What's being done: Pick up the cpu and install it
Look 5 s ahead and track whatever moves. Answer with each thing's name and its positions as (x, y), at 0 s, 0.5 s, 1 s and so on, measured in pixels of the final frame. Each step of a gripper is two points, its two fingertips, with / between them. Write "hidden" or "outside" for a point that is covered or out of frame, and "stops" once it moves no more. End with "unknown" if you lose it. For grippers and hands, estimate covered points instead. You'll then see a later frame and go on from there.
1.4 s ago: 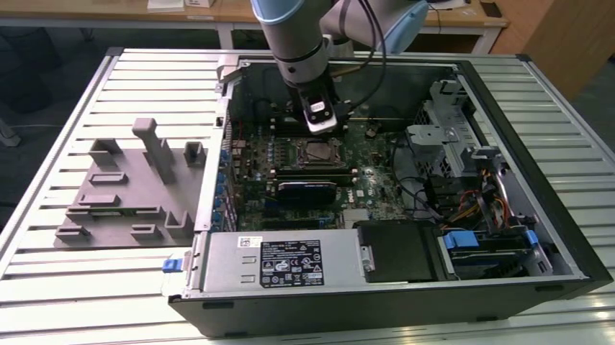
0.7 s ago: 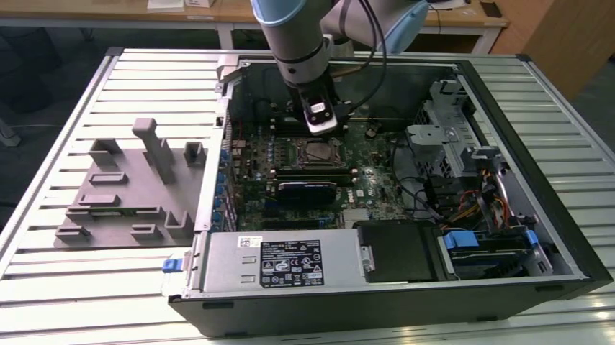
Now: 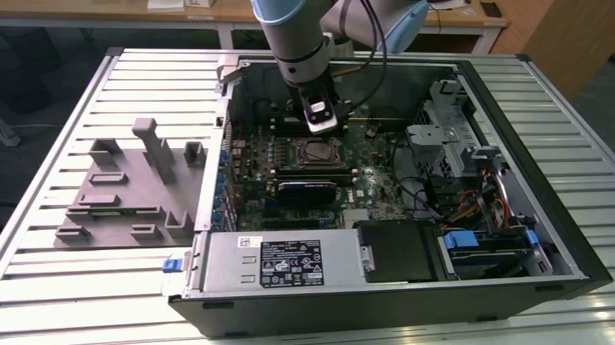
gripper: (327, 135)/(327, 135) (328, 131)/(328, 131) (329, 127)/(328, 127) (329, 127)/(328, 127) (325, 129)/(325, 129) (326, 132)/(326, 132) (327, 135)/(326, 135) (324, 139)/(324, 139) (323, 143)/(323, 143) (321, 146)/(321, 146) (320, 147)/(320, 147)

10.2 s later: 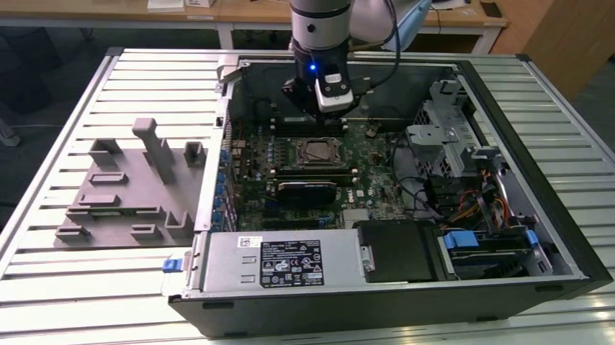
gripper: (322, 130)/(322, 130) (323, 133)/(322, 133) (323, 138)/(323, 138) (323, 140)/(323, 140) (324, 142)/(323, 142) (324, 146)/(324, 146) (325, 147)/(324, 147) (324, 148)/(324, 148) (324, 150)/(324, 150) (324, 152)/(323, 152) (323, 156)/(323, 156)

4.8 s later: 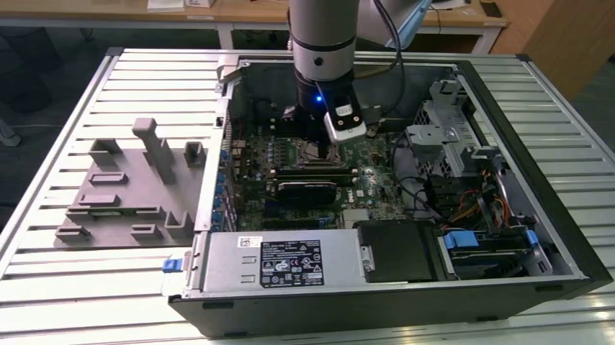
gripper: (324, 155)/(323, 155) (321, 158)/(321, 158) (319, 159)/(318, 159) (316, 159)/(316, 159) (313, 159)/(312, 159) (310, 159)/(309, 159) (310, 161)/(309, 161) stops

